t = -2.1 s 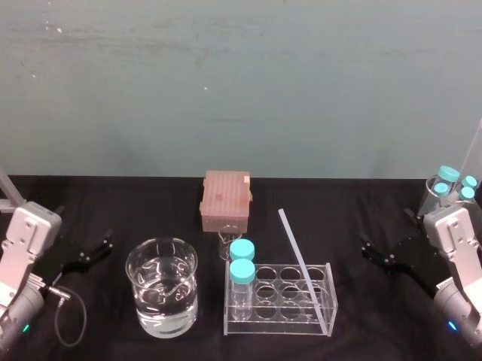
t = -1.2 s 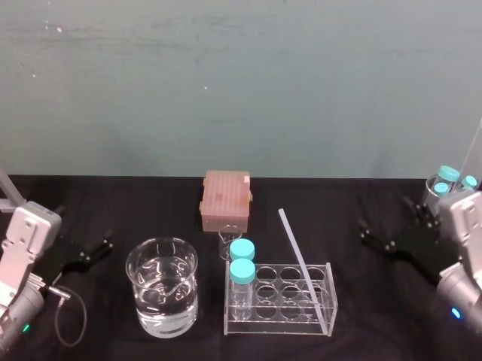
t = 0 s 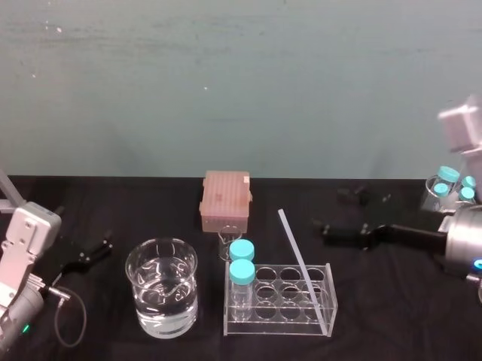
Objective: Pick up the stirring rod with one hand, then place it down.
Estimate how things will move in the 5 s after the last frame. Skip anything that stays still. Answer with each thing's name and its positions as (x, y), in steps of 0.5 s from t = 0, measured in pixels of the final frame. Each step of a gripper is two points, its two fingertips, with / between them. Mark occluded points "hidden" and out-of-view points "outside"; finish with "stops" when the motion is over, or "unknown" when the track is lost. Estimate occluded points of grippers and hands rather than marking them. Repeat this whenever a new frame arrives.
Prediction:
translucent white stirring rod: (304, 270) (304, 270) (304, 270) (304, 270) (304, 270) (304, 270) (304, 270) (306, 270) (307, 251) (317, 203) (327, 157)
robot's right gripper: (307, 224)/(333, 196) (281, 259)/(309, 232) (273, 259)/(300, 232) (271, 251)/(300, 225) (269, 249)/(298, 222) (270, 247)/(295, 224) (277, 241)/(289, 230) (285, 237)/(287, 235) (288, 226)/(291, 224) (309, 167)/(312, 165) (329, 108)/(332, 107)

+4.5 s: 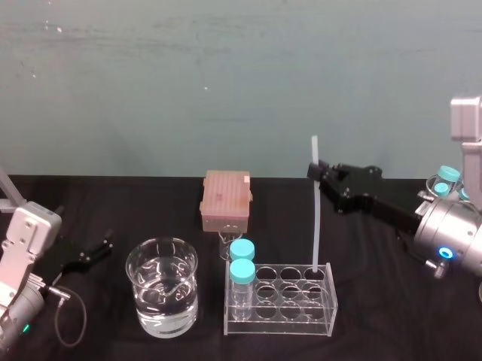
translucent white stirring rod: (317, 203) (327, 157) (331, 131) (326, 136) (326, 136) (326, 136) (326, 136) (326, 136) (326, 136) (327, 133) (327, 130)
robot's right gripper: (309, 167)/(312, 165) (329, 108)/(332, 107) (327, 96)/(330, 94) (323, 101)/(326, 100) stops

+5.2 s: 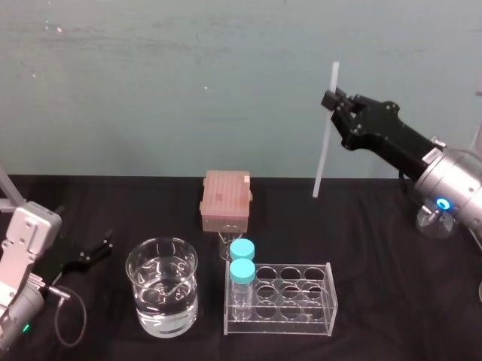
translucent white stirring rod: (328, 129) (339, 172) (335, 211) (325, 226) (320, 236) (318, 247) (315, 259) (312, 267) (318, 269) (310, 270) (304, 270)
robot's right gripper: (326, 93)/(329, 92) (336, 127)/(338, 124) (331, 182)/(333, 179) (319, 194)/(321, 192) (314, 204)/(316, 201) (311, 220)/(313, 217) (308, 233)/(310, 230) (304, 240)/(306, 237) (306, 242)/(308, 239) (303, 243)/(308, 237) (295, 249)/(310, 229)

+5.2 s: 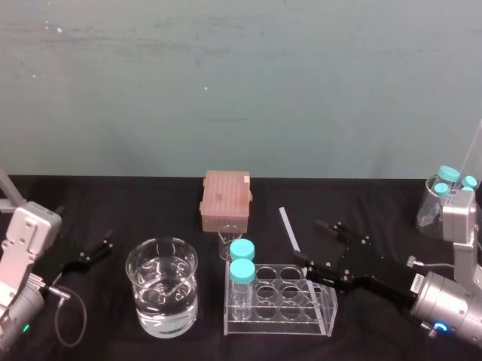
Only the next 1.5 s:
robot's right gripper: (293, 253)/(312, 226) (294, 202)/(318, 170) (334, 118)/(377, 106) (357, 149)/(401, 145)

